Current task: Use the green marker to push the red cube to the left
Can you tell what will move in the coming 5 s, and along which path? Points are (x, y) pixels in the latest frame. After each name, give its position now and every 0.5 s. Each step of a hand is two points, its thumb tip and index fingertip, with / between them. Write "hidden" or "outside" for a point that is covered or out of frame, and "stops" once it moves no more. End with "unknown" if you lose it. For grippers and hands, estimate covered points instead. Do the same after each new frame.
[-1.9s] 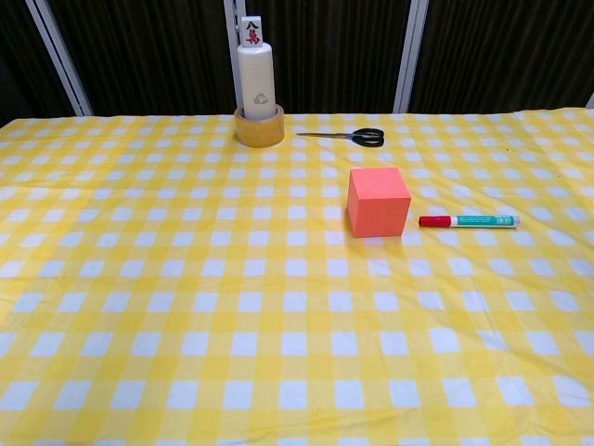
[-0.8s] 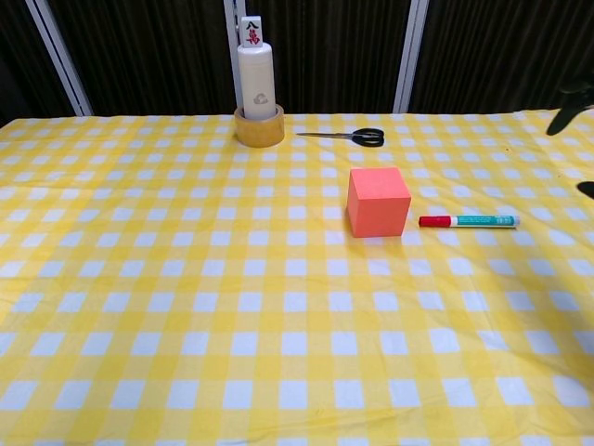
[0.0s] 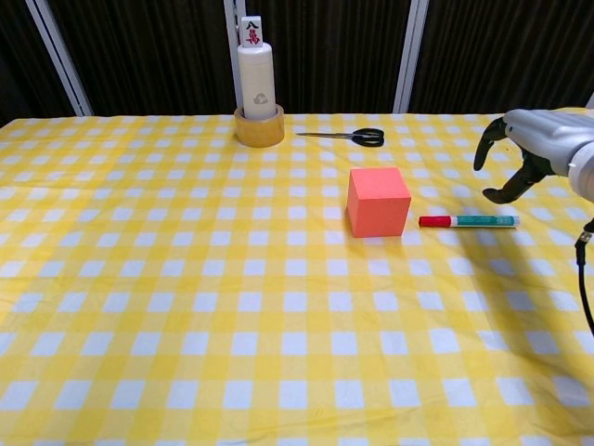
red cube: (379, 202) (379, 202) (379, 202) (379, 202) (379, 202) (379, 202) (379, 202) (376, 202) (361, 202) (341, 203) (340, 203)
green marker with red cap: (469, 221) (469, 221) (469, 221) (469, 221) (471, 224) (474, 209) (494, 188) (473, 193) (442, 200) (419, 203) (424, 202)
five-fingered robot hand: (484, 192)/(477, 169) (481, 211)/(475, 189) (484, 226)/(482, 202) (479, 229)/(479, 209) (474, 232)/(479, 217) (478, 217)/(483, 203) (498, 195)/(501, 182) (478, 200)/(480, 186) (447, 207)/(448, 193) (425, 211)/(426, 196) (429, 210)/(431, 195)

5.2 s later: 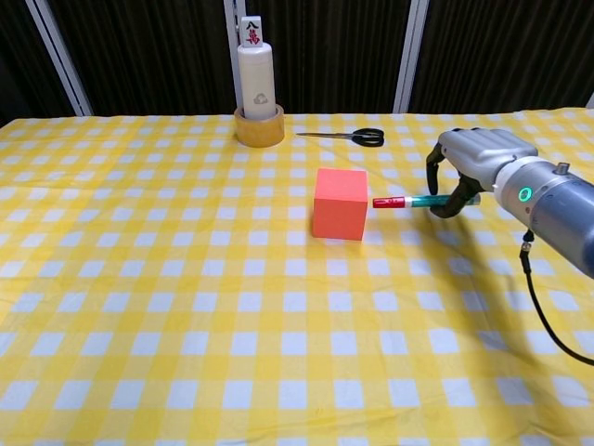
red cube: (340, 203) (310, 204) (267, 206) (263, 206) (263, 206) (263, 206) (248, 202) (223, 194) stops
green marker with red cap: (426, 201) (385, 206) (342, 214) (345, 216) (346, 217) (341, 218) (315, 217) (276, 210) (276, 208) (316, 190) (430, 180)
five-fingered robot hand: (432, 209)/(433, 194) (391, 214)/(394, 199) (348, 222)/(350, 207) (352, 224)/(355, 208) (354, 225)/(359, 210) (348, 228)/(354, 212) (323, 227)/(329, 212) (283, 219)/(290, 203) (283, 218)/(289, 202) (322, 200)/(328, 184) (434, 190)/(438, 174)

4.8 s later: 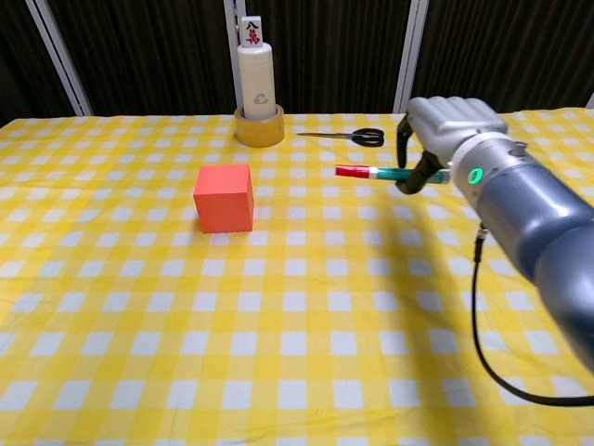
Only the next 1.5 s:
green marker with red cap: (394, 174) (485, 190) (493, 227) (493, 227)
five-fingered robot hand: (397, 183)/(402, 167) (489, 200)/(493, 184) (508, 213)/(498, 181) (532, 199)/(512, 154)

